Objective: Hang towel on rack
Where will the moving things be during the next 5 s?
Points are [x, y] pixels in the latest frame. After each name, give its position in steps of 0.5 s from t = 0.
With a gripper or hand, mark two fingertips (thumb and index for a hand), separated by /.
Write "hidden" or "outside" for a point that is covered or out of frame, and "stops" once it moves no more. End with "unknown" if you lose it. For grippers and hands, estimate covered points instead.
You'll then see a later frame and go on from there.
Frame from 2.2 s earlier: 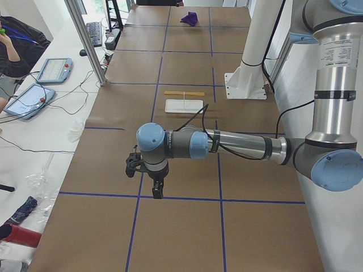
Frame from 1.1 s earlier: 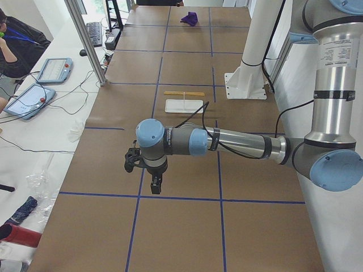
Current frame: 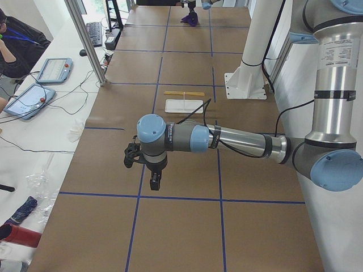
purple towel: [190, 19] [189, 19] [187, 18] [173, 15] [159, 11] [158, 18] [165, 32] [172, 44] [178, 46] [182, 47] [182, 47]
robot's left gripper: [157, 187]/[161, 167] [157, 186]/[160, 166] [157, 186]/[160, 166] [152, 181]/[157, 162] [137, 166]/[144, 148] [133, 152]/[139, 134] [136, 136]/[140, 117] [141, 118]/[144, 100] [148, 92]/[147, 75] [157, 67]/[152, 51] [170, 62]/[162, 48]
robot's right gripper: [194, 22]/[192, 17] [195, 22]/[194, 19] [192, 20]/[191, 19] [181, 10]/[180, 10] [163, 8]/[163, 7] [154, 20]/[153, 19] [164, 37]/[163, 37] [176, 47]/[175, 47] [182, 50]/[181, 50] [186, 50]/[185, 50] [187, 50]/[186, 50]

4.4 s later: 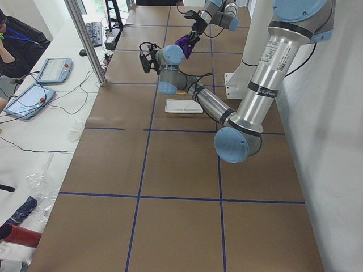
purple towel: [182, 46] [182, 47] [183, 48] [183, 48] [183, 48] [183, 48] [181, 54] [178, 62] [177, 67] [183, 66] [186, 68]
robot's left gripper: [154, 70]/[149, 54] [168, 63]/[161, 49] [175, 60]/[168, 46] [178, 58]/[171, 44] [180, 57]/[173, 45] [178, 53]/[176, 48] [177, 49]/[177, 49] [178, 49]/[178, 48] [177, 47]/[177, 47] [177, 44]/[176, 43] [184, 50]/[183, 49]
robot's right gripper: [185, 51]/[184, 50] [187, 50]/[186, 50] [187, 50]/[186, 50] [187, 50]/[186, 50] [187, 50]/[186, 50] [187, 50]/[186, 50] [187, 50]/[186, 50] [193, 46]/[187, 45] [197, 41]/[190, 39] [183, 30]/[178, 26] [177, 24]/[174, 17]

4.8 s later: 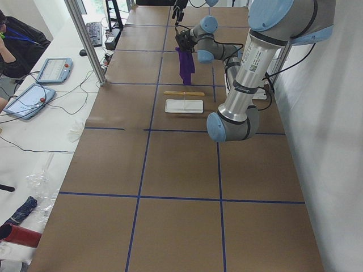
purple towel: [186, 65] [186, 73] [186, 80] [185, 88] [183, 94] [180, 100] [179, 103] stops
person's left-side hand: [2, 39]/[0, 36] [2, 38]/[0, 36] [2, 38]/[0, 35] [2, 37]/[1, 35] [2, 37]/[1, 35] [2, 37]/[1, 35] [3, 37]/[1, 34] [4, 37]/[3, 34] [4, 33]/[2, 31] [8, 32]/[10, 31] [9, 32]/[14, 32]
person's right-side hand: outside outside outside outside outside outside outside outside [26, 43]/[32, 45] [18, 40]/[24, 44] [13, 38]/[18, 42]
robot's left gripper: [181, 46]/[181, 46] [186, 54]/[185, 53] [185, 64]/[185, 64] [181, 81]/[180, 81] [176, 100]/[176, 99] [175, 108]/[173, 103] [174, 110]/[171, 100] [156, 113]/[159, 105] [137, 137]/[146, 127] [136, 179]/[146, 163] [151, 202]/[157, 182]
robot's right gripper: [177, 26]/[174, 20] [177, 18]/[173, 11] [175, 13]/[172, 6] [175, 12]/[172, 6] [175, 12]/[172, 5] [175, 11]/[173, 5] [173, 11]/[171, 5] [173, 11]/[171, 5] [175, 10]/[173, 4] [175, 8]/[175, 3] [176, 5]/[177, 1]

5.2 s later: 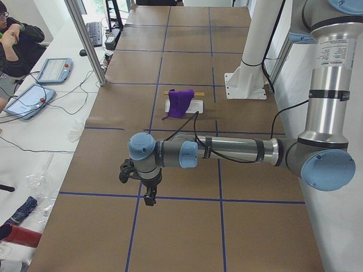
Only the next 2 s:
person's left-side hand: [8, 32]/[14, 32] [8, 32]/[13, 31] [8, 31]/[12, 30] [7, 31]/[12, 29] [4, 35]/[2, 32]
person's right-side hand: [12, 37]/[16, 42] [11, 35]/[13, 39] [9, 33]/[9, 36] [8, 31]/[6, 33] [27, 44]/[30, 49]

